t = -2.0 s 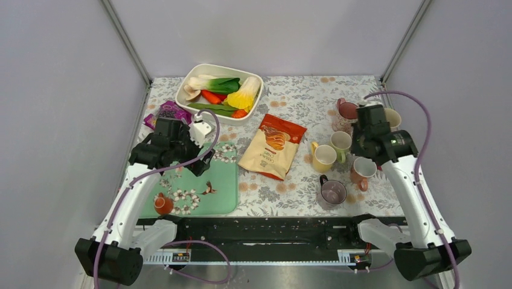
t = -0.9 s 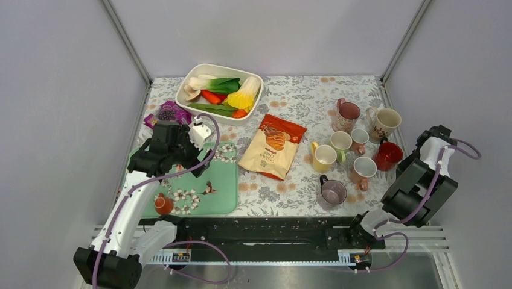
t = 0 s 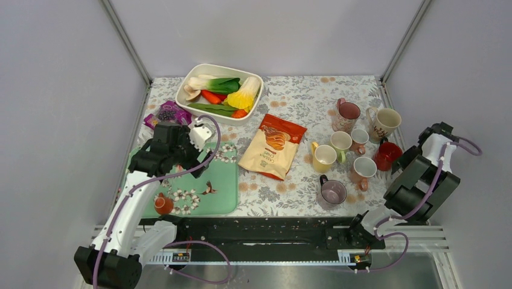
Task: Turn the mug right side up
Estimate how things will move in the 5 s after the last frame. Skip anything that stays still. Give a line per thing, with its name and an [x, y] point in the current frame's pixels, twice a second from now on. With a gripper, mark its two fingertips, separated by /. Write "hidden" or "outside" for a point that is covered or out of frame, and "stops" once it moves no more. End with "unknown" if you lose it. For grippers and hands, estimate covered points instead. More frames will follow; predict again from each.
small orange mug: [163, 204] [163, 204] [163, 204] [164, 204] [170, 202] [179, 201] [181, 200] [180, 200] [179, 200] [179, 197] [187, 186]
robot's left gripper: [191, 149]/[208, 166] [184, 164]/[198, 178] [145, 187]/[164, 197] [141, 210]/[145, 212] [156, 209]/[159, 210] [179, 180]/[181, 182] [174, 174]/[189, 183] [170, 190]/[187, 197] [169, 196]/[186, 206] [171, 201]/[183, 208] [181, 186]/[192, 194]
robot's right gripper: [393, 174]/[404, 184] [394, 141]/[414, 160] [348, 133]/[373, 140] [340, 135]/[365, 140] [340, 135]/[365, 140] [342, 137]/[368, 141] [338, 145]/[363, 148] [329, 149]/[351, 150] stops

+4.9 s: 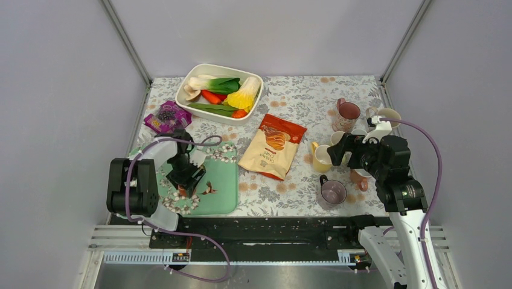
small orange mug: [185, 188] [199, 171] [212, 149] [225, 141] [235, 140] [241, 140] hidden hidden hidden [384, 181] [382, 182]
robot's left gripper: [179, 189]/[190, 196] [190, 172]/[201, 180] [205, 147]/[214, 157] [223, 140]/[229, 153] [235, 139]/[240, 152] [239, 138]/[243, 151] [220, 141]/[230, 162] [204, 155]/[219, 171] stops
robot's right gripper: [328, 148]/[350, 148] [316, 147]/[335, 145] [282, 149]/[293, 145] [243, 140]/[250, 140] [237, 137]/[238, 138] [235, 136]/[235, 137] [271, 131]/[272, 131] [370, 148]/[370, 148] [385, 172]/[386, 173] [380, 178]/[380, 178] [376, 181]/[377, 181]

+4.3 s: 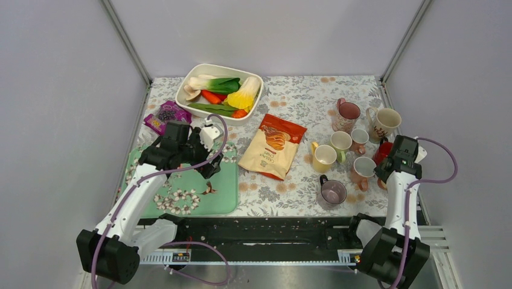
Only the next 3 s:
robot's left gripper: [205, 152]/[220, 169] [205, 152]/[220, 169] [205, 152]/[220, 169] [205, 151]/[220, 168] [185, 145]/[204, 156] [168, 146]/[191, 148] [166, 142]/[189, 142]
robot's right gripper: [381, 176]/[382, 176] [377, 180]/[378, 180] [374, 179]/[377, 182] [377, 166]/[386, 175] [373, 142]/[392, 157] [334, 135]/[358, 136] [332, 142]/[356, 142]

